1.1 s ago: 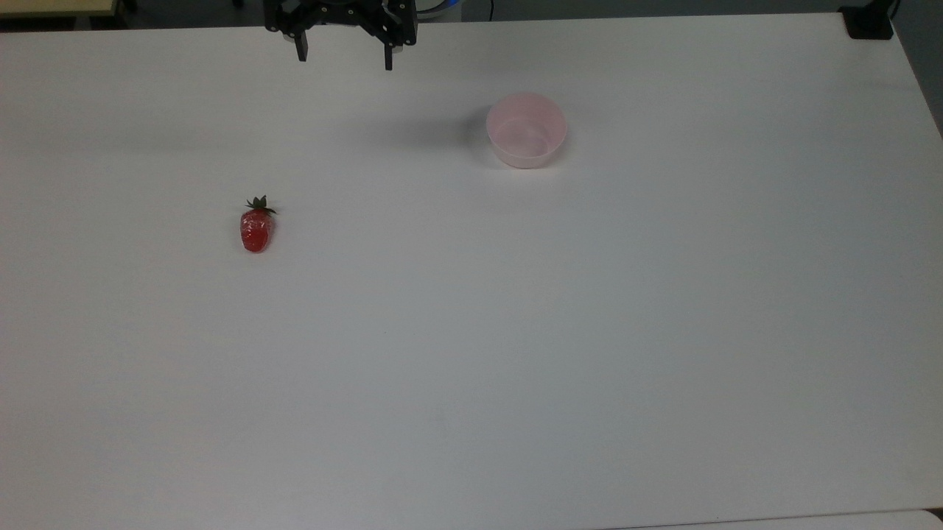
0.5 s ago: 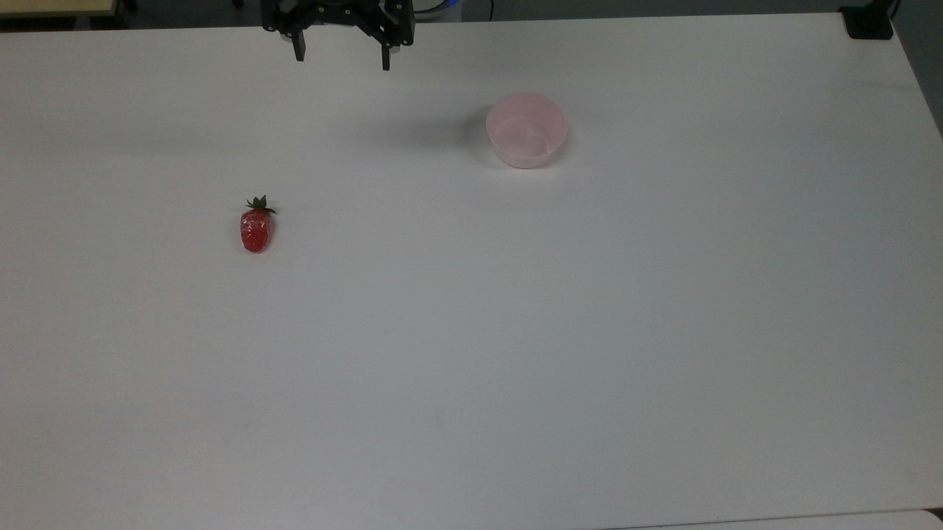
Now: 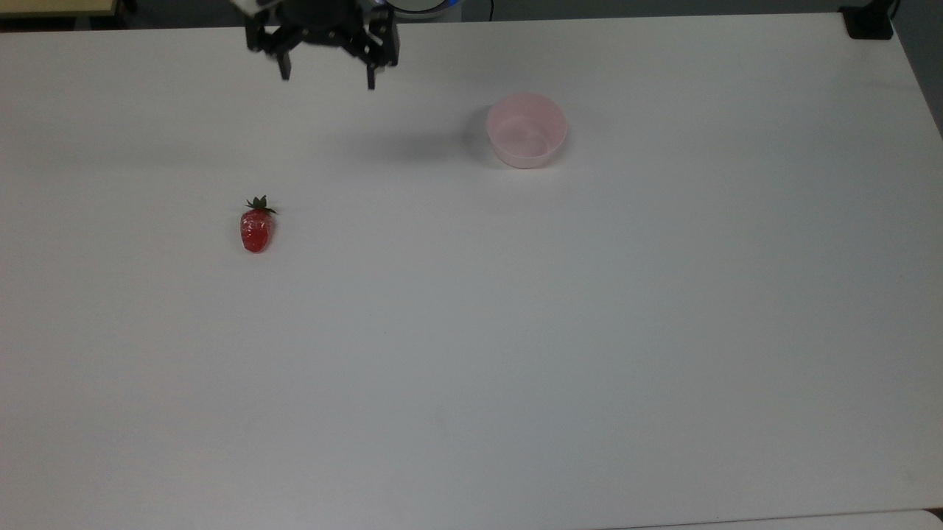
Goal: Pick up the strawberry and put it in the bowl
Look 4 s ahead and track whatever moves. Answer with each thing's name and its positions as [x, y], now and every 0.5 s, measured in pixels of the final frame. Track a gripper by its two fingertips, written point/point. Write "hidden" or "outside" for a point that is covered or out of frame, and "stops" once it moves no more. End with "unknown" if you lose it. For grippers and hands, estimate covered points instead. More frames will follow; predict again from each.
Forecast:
red strawberry: [256, 225] [256, 225] [256, 225] [256, 225] [255, 225] [263, 209] [356, 151] [473, 111] [504, 125]
gripper: [290, 76]/[368, 85] [221, 149]/[295, 157] [230, 214]/[291, 221] [224, 227]/[273, 229] [243, 227]/[274, 227] [229, 219]/[261, 220] [353, 160]/[385, 154] [494, 102]/[520, 88] [500, 114]/[553, 92]

